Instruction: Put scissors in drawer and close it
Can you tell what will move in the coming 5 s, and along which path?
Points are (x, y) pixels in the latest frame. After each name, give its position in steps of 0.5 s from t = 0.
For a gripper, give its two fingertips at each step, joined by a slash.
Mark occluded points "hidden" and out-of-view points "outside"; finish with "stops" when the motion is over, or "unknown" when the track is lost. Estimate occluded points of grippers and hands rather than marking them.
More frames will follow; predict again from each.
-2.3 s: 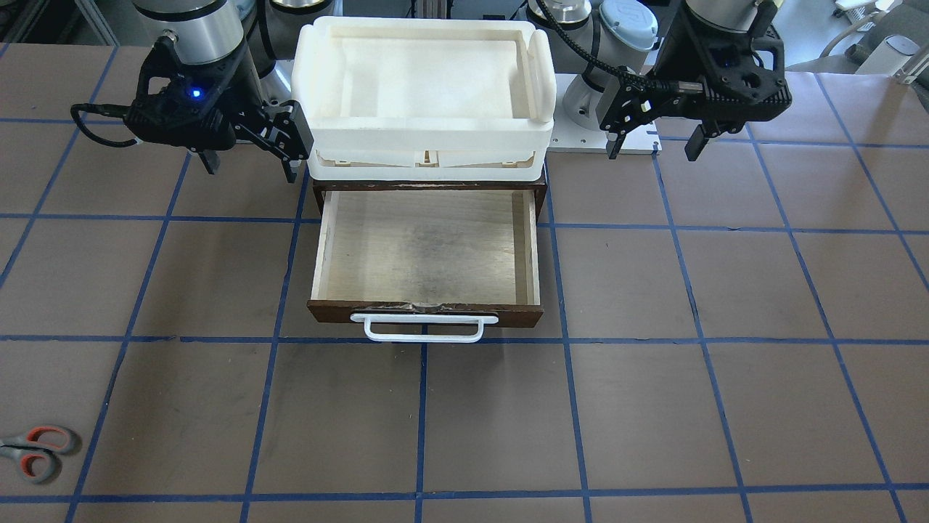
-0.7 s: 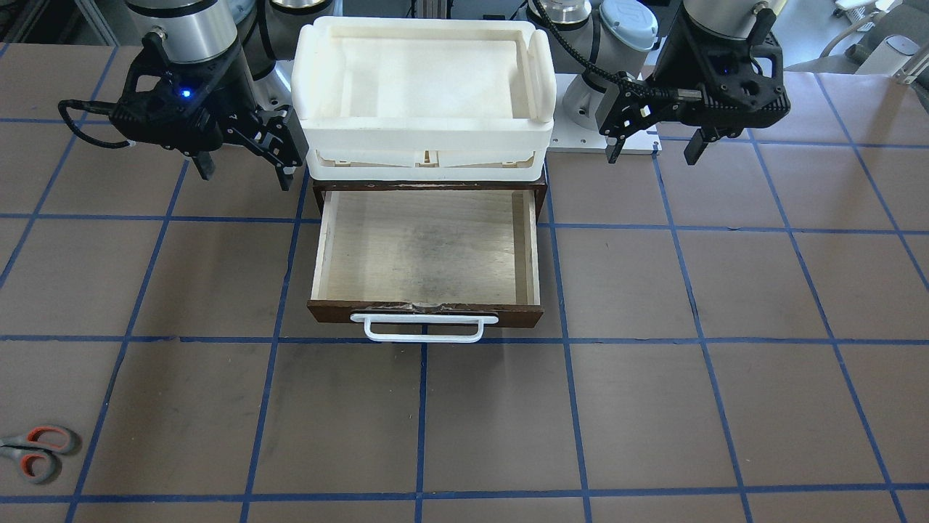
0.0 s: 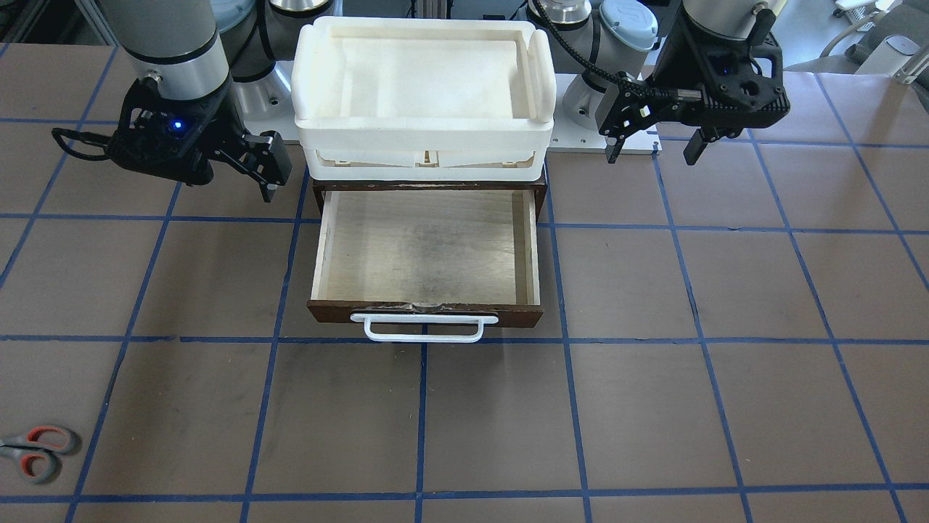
left gripper: (197, 185)/(269, 200) (207, 203)/(286, 208) (163, 242)/(244, 230) (113, 282)/(197, 253) (58, 318)/(135, 283) (0, 348)/(60, 322) (0, 375)/(44, 351) (0, 403)/(28, 380) (0, 430)/(19, 404) (0, 450)/(23, 414) outside

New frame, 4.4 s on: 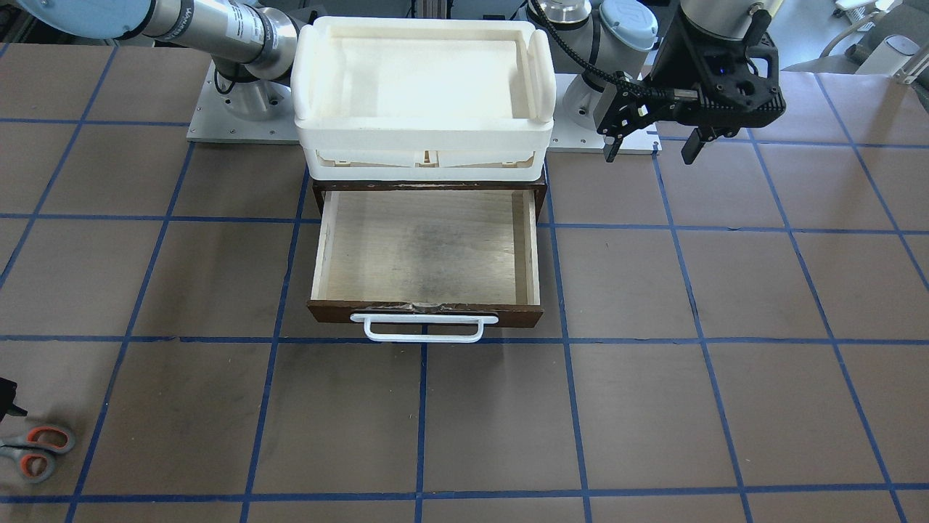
grey and orange scissors: (17, 450) (13, 449) (8, 448) (7, 438) (19, 403) (108, 348) (224, 306) (345, 268) (385, 261) (413, 259) (430, 261)
left gripper: (0, 450)/(23, 414) outside outside outside (0, 401)/(0, 389) (74, 350)/(79, 339) (192, 311)/(196, 299) (318, 276)/(320, 264) (365, 274)/(365, 261) (400, 276)/(399, 261) (420, 280)/(419, 265)

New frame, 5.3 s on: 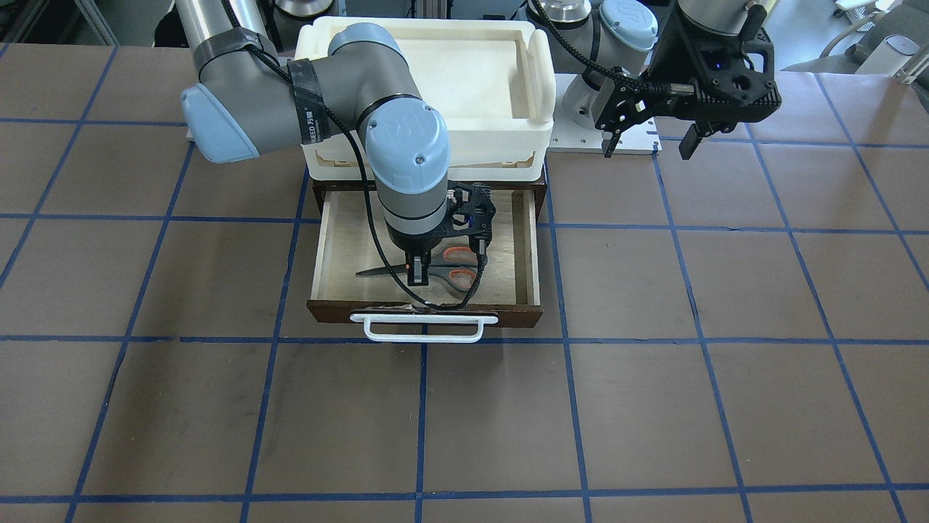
left gripper: (418, 285)/(418, 270) (344, 275)/(382, 248) (272, 263)/(346, 227) (220, 231)/(301, 210) (168, 200)/(255, 194) (151, 171)/(238, 173) (153, 153)/(239, 156) stops
right gripper: (607, 157)/(685, 158) (607, 157)/(685, 158) (607, 157)/(685, 158) (607, 157)/(684, 158) (607, 157)/(684, 158) (607, 157)/(684, 158) (606, 157)/(683, 159) (605, 158)/(682, 160) (605, 158)/(682, 160) (605, 162)/(683, 165) (602, 179)/(679, 184)

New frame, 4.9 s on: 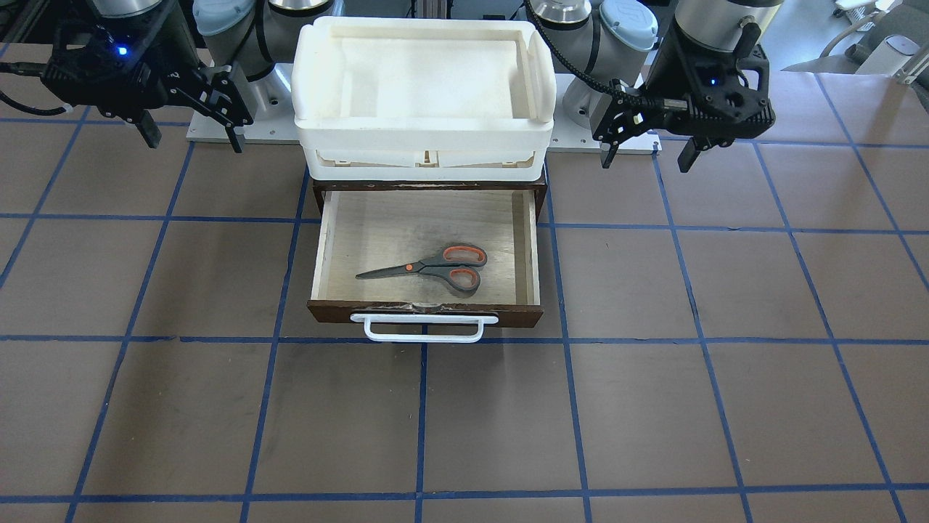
grey and orange scissors: (431, 270) (431, 270) (431, 270) (431, 270) (431, 270) (431, 267) (432, 263) (433, 256) (435, 242) (436, 229) (436, 218)
wooden drawer with white handle: (425, 259) (425, 259) (425, 259) (425, 259) (425, 259) (425, 256) (425, 252) (426, 247) (429, 235) (430, 225) (431, 215)
right gripper: (605, 167)/(684, 171) (578, 254)/(653, 260) (551, 341)/(623, 349) (517, 366)/(573, 374) (481, 378)/(518, 383) (467, 377)/(496, 382) (465, 370)/(495, 375) (465, 360)/(494, 366) (466, 340)/(495, 347) (469, 323)/(498, 330) (473, 307)/(502, 315)

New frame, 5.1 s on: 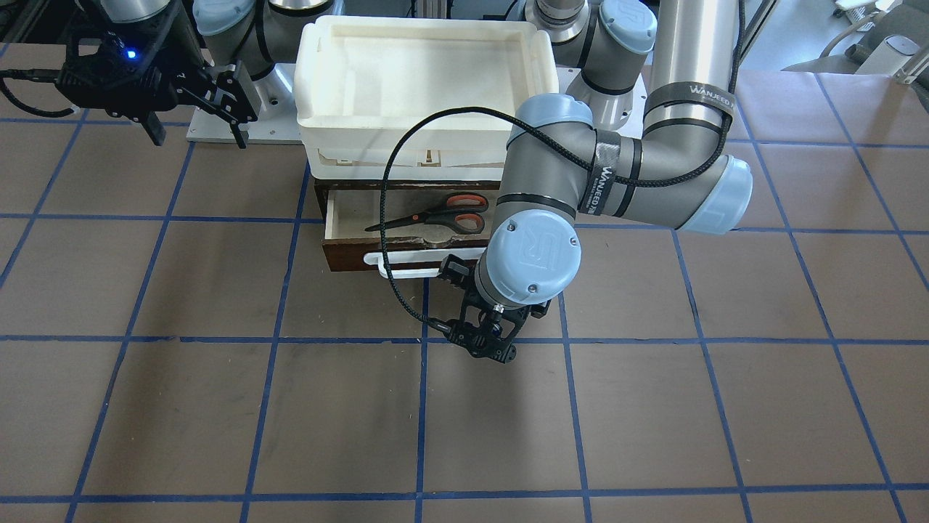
grey and orange scissors: (436, 216) (436, 209) (437, 202) (437, 197) (437, 193) hidden hidden hidden hidden hidden hidden
wooden drawer with white handle: (431, 214) (431, 207) (431, 202) (430, 198) (430, 194) (430, 192) (430, 190) (430, 188) stops
right gripper: (473, 305)/(502, 312) (473, 295)/(502, 302) (473, 286)/(502, 293) (475, 277)/(504, 284) (476, 269)/(505, 277) (478, 263)/(507, 271) (480, 258)/(509, 265) (481, 253)/(510, 260) (482, 249)/(511, 256) stops

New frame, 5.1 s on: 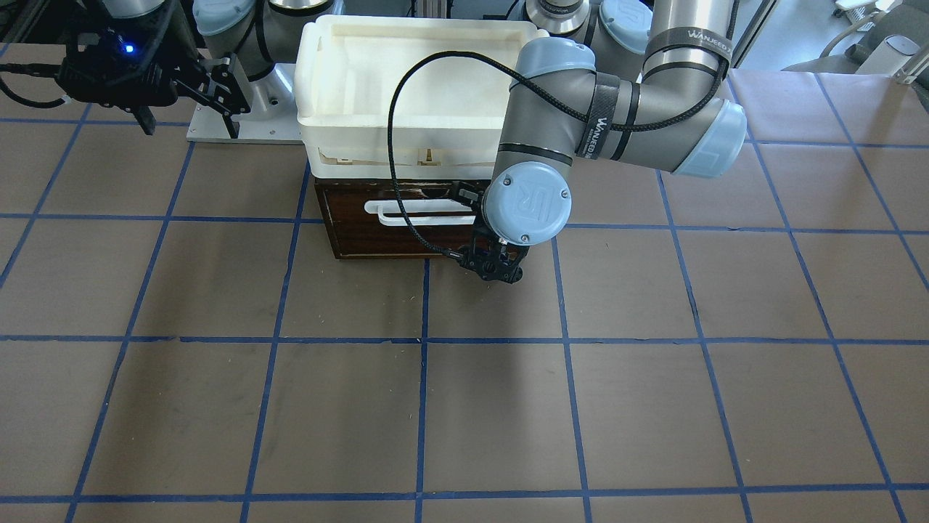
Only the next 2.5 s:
right gripper: (480, 244)/(509, 251) (486, 238)/(517, 246) (534, 222)/(582, 232) (592, 203)/(660, 214) (602, 190)/(677, 200) (612, 178)/(693, 186)

